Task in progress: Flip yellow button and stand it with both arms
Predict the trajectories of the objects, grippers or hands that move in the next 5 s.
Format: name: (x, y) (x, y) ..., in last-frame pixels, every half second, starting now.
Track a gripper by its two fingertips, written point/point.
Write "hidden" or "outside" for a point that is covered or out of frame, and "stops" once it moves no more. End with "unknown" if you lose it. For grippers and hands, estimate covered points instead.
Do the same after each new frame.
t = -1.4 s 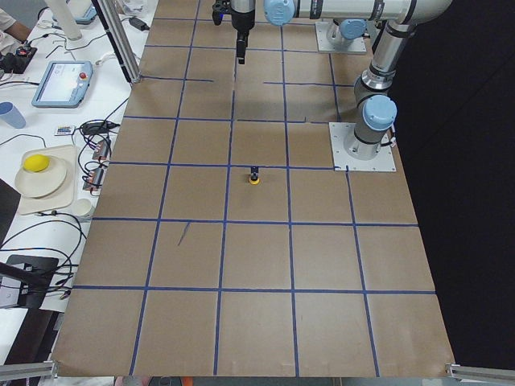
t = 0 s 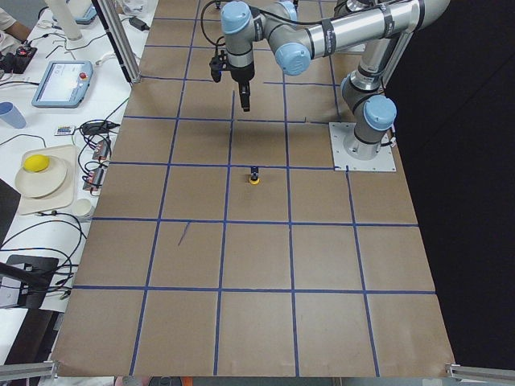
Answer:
yellow push button with black body: (254, 175) (254, 175) (254, 175) (254, 175) (254, 175) (252, 162) (249, 139) hidden hidden hidden hidden
robot's left gripper: (248, 113)/(246, 95) (247, 144)/(247, 125) (249, 175)/(250, 156) (251, 179)/(253, 160) (253, 177)/(254, 165) (253, 174)/(253, 167) (249, 145)/(250, 137) (244, 96)/(245, 87) (242, 44)/(243, 35) (246, 11)/(248, 2) (249, 4)/outside

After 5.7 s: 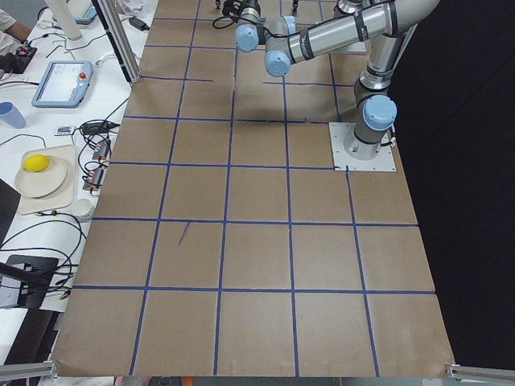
robot's left gripper: (249, 0)/outside outside outside outside outside outside outside (248, 2)/outside (234, 12)/outside (230, 29)/(237, 7) (225, 41)/(231, 23)

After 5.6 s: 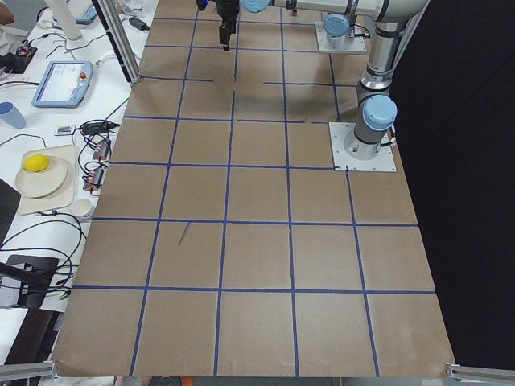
robot's left gripper: (230, 56)/(234, 41) (237, 58)/(240, 43) (247, 65)/(249, 50) stops

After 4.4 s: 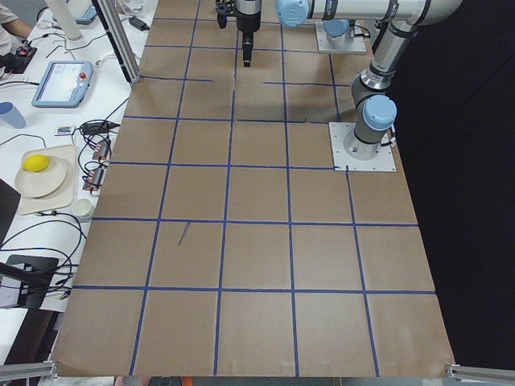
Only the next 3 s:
robot's right gripper: (250, 2)/outside outside outside outside outside outside outside

